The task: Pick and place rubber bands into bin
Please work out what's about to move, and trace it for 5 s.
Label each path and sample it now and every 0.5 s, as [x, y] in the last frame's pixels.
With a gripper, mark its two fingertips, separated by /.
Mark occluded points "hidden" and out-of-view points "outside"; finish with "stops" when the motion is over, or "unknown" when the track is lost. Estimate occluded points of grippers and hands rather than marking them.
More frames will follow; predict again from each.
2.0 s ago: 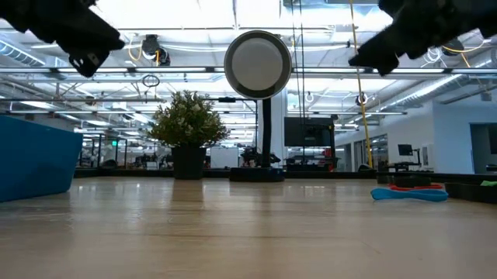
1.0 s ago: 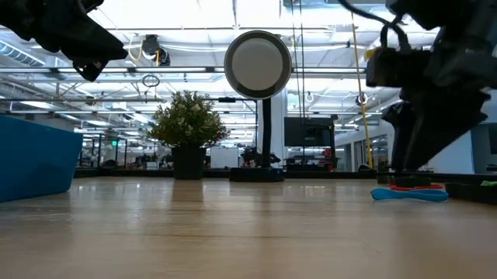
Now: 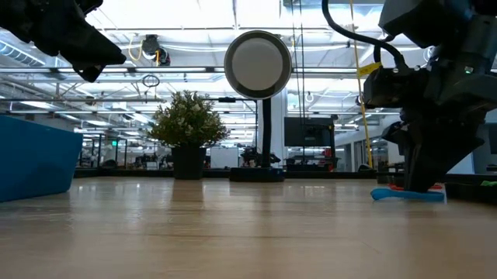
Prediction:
blue rubber band: [408, 195] [346, 111] [291, 31] [258, 15] [247, 30] [249, 42] [248, 43] [248, 36] [243, 39] [231, 38] [191, 35]
robot's left gripper: [125, 57]/[120, 50] [125, 56]/[121, 49] [132, 28]/[126, 18] [166, 23]/[154, 10] [200, 35]/[190, 20] [239, 37]/[236, 39] [240, 38]/[238, 42] [241, 31]/[240, 32] [241, 31]/[240, 31] [240, 30]/[240, 30] [200, 24]/[200, 24]
robot's right gripper: [414, 195]/[414, 195] [387, 153]/[387, 153] [289, 50]/[289, 50] [253, 24]/[253, 24] [237, 39]/[237, 39] [235, 46]/[235, 46] [236, 50]/[236, 50] [236, 53]/[236, 53] [236, 53]/[236, 53] [240, 67]/[241, 76] [277, 98]/[275, 105]

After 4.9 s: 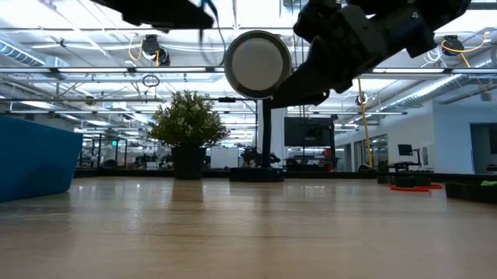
blue rubber band: [212, 30] [105, 53] hidden hidden hidden hidden hidden hidden hidden hidden hidden
robot's left gripper: [213, 19]/[213, 19] [116, 39]/[115, 37] outside outside outside outside outside outside outside outside outside
robot's right gripper: [271, 95]/[270, 103] [277, 98]/[275, 105] [277, 98]/[275, 105] [277, 98]/[275, 105] [277, 98]/[275, 105] [280, 87]/[276, 93] [326, 73]/[318, 80] [405, 138]/[399, 140] [463, 143]/[456, 148] [453, 153]/[448, 155] [467, 183]/[461, 181]

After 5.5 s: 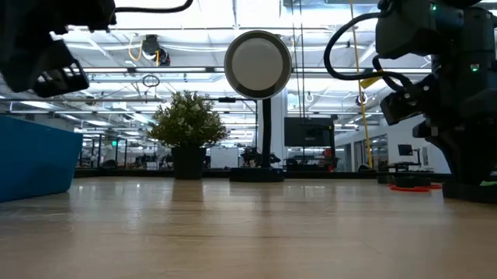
large black rubber band: [473, 192] [427, 155] [382, 119] [326, 79] [265, 37] [266, 34] [269, 43] [259, 44] [262, 45] [261, 49] [262, 51]
green rubber band: [491, 184] [467, 188] [442, 192] [431, 194] stops
robot's left gripper: [17, 89]/outside [110, 51]/[95, 27] [166, 32]/[159, 12] outside outside [249, 8]/outside [250, 1]/outside [254, 0]/outside outside [272, 6]/outside outside
robot's right gripper: [460, 188]/[459, 188] [436, 180]/[436, 180] [370, 124]/[369, 124] outside outside outside outside outside outside outside outside

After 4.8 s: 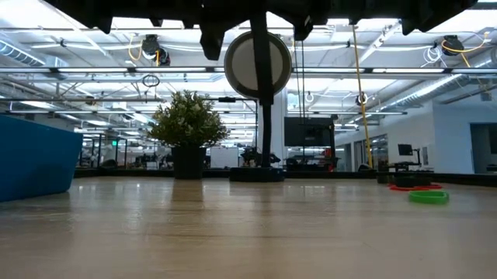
large black rubber band: [262, 50] [263, 51] [209, 49] [155, 48] [101, 60] [48, 94] hidden hidden hidden hidden hidden
robot's left gripper: [272, 0]/outside outside outside outside [106, 16]/[105, 14] [21, 78]/[21, 77] [12, 126]/[11, 123] outside [9, 73]/[9, 71] [106, 17]/[103, 8] [111, 11]/[108, 3]
robot's right gripper: outside outside [257, 23]/[257, 33] [302, 93]/[302, 97] [309, 102]/[308, 105] [310, 103]/[309, 106] [312, 105]/[310, 108] [321, 115]/[319, 116] [369, 142]/[359, 142] [411, 135]/[393, 143] [413, 156]/[397, 157]

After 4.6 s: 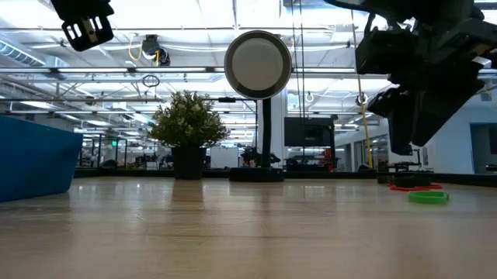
green rubber band: [429, 197] [429, 197] [429, 197] [427, 197] [411, 186] [325, 106] [307, 58] [291, 24] [286, 47] stops
robot's left gripper: [110, 13]/[107, 3] [111, 11]/[108, 3] [111, 10]/[108, 4] [111, 10]/[108, 4] [112, 11]/[110, 4] outside outside [251, 13]/outside [258, 49]/[265, 33] [261, 45]/[268, 26] [269, 53]/[278, 34]
robot's right gripper: [412, 138]/[395, 145] [416, 160]/[399, 160] [418, 184]/[403, 180] [435, 213]/[428, 210] [407, 200]/[407, 200] [326, 86]/[326, 86] [288, 3]/[288, 3] [286, 16]/[286, 16] [284, 36]/[284, 36] stops

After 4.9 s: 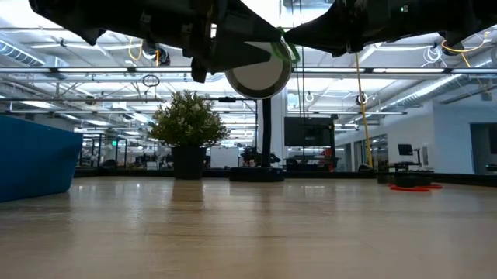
green rubber band: [285, 47] [281, 50] [274, 58] [265, 68] [229, 72] [175, 73] [120, 74] [2, 101] hidden hidden hidden
robot's left gripper: [269, 53]/[278, 33] [269, 58]/[278, 43] [276, 47]/[277, 46] [277, 45]/[277, 45] [277, 46]/[278, 46] [237, 32]/[237, 31] [137, 57]/[137, 56] [17, 96]/[17, 95] [0, 138]/[0, 137] outside outside
robot's right gripper: [284, 36]/[284, 36] [284, 36]/[284, 36] [284, 37]/[284, 37] [284, 36]/[284, 37] [288, 49]/[287, 53] [309, 101]/[307, 103] [345, 145]/[341, 144] [348, 148]/[343, 147] [348, 148]/[343, 147] [348, 148]/[343, 147] [347, 142]/[342, 142]

